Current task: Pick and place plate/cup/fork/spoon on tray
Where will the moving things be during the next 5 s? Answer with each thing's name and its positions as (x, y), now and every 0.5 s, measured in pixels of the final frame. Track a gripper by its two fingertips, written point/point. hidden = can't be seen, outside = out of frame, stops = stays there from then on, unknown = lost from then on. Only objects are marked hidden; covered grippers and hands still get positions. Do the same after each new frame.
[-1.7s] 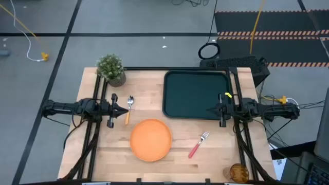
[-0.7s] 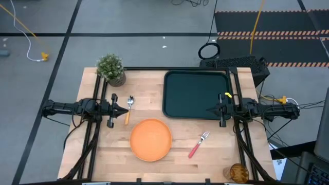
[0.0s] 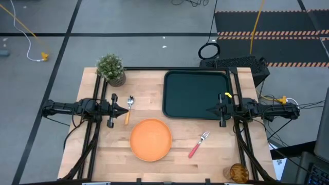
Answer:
robot's left gripper: (129, 111)/(128, 112) (129, 111)/(128, 112) (129, 111)/(128, 112) (129, 111)/(128, 112) (128, 111)/(128, 111) (116, 107)/(116, 108) (120, 107)/(120, 108) (136, 115)/(136, 116) (151, 115)/(151, 116) (156, 116)/(156, 117) (156, 116)/(156, 117)
robot's right gripper: (206, 110)/(206, 110) (206, 110)/(206, 110) (206, 110)/(206, 110) (206, 110)/(206, 110) (206, 110)/(206, 110) (206, 110)/(206, 110) (206, 110)/(206, 110) (206, 110)/(206, 110) (213, 110)/(213, 110) (213, 104)/(213, 104) (210, 108)/(210, 108)

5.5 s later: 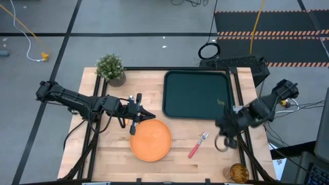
amber cup: (236, 173) (236, 173) (236, 173) (234, 170) (231, 166) (228, 162) (216, 145) (211, 121) (208, 100) (213, 88) (218, 77)
robot's right gripper: (220, 134)/(220, 132) (238, 158)/(238, 153) (240, 168)/(237, 157) (239, 168)/(236, 158) (238, 164)/(237, 160) (229, 154)/(229, 154) (221, 134)/(221, 134) (216, 112)/(216, 112) (213, 92)/(213, 92) (220, 75)/(220, 75) (227, 69)/(227, 69)

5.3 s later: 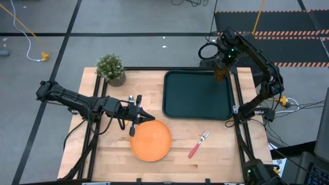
robot's left gripper: (156, 118)/(155, 119) (155, 121)/(154, 122) (154, 123)/(154, 124) (154, 123)/(154, 124) (154, 123)/(154, 124) (154, 123)/(154, 124) (154, 122)/(154, 124) (154, 122)/(154, 123) (153, 123)/(153, 124) (152, 135)/(152, 136) (151, 163)/(150, 165)
robot's right gripper: (227, 65)/(227, 65) (228, 64)/(228, 64) (227, 67)/(227, 67) (227, 66)/(227, 66) (227, 66)/(227, 66) (224, 69)/(226, 69) (223, 68)/(226, 67) (223, 64)/(228, 61) (223, 63)/(228, 58) (214, 85)/(218, 79) (196, 118)/(195, 111)

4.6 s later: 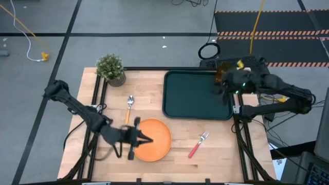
orange plate: (151, 140) (151, 140) (151, 140) (150, 140) (156, 139) (172, 125) (189, 100) (197, 94) (204, 92) stops
robot's left gripper: (154, 141)/(154, 142) (150, 167)/(149, 171) (147, 160)/(146, 170) (145, 161)/(145, 161) (153, 164)/(153, 164) (164, 147)/(164, 147) (183, 118)/(183, 119) (190, 110)/(190, 111) (198, 109)/(198, 110) stops
robot's right gripper: (209, 90)/(212, 84) (196, 124)/(195, 117) (198, 140)/(196, 133) (198, 139)/(196, 132) (198, 140)/(196, 132) (204, 134)/(202, 126) (212, 119)/(211, 110) (213, 111)/(213, 103) stops

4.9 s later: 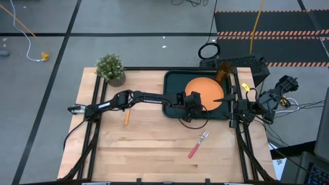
robot's left gripper: (199, 108)/(198, 109) (200, 110)/(200, 111) (200, 106)/(200, 111) (202, 126)/(202, 130) (202, 133)/(205, 142) (200, 137)/(203, 147) (200, 139)/(203, 146) (199, 140)/(202, 147) (195, 138)/(196, 142) (198, 135)/(201, 141) (198, 135)/(201, 141)

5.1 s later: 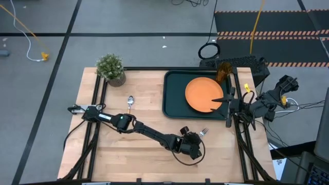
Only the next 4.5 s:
pink-handled fork: (196, 140) (196, 139) (194, 135) (188, 123) (179, 108) (177, 98) (177, 93) stops
robot's left gripper: (198, 136)/(200, 141) (199, 137)/(199, 138) (197, 132)/(198, 134) (189, 120)/(190, 122) (182, 102)/(183, 103) (181, 94)/(182, 95) (180, 90)/(181, 91) stops

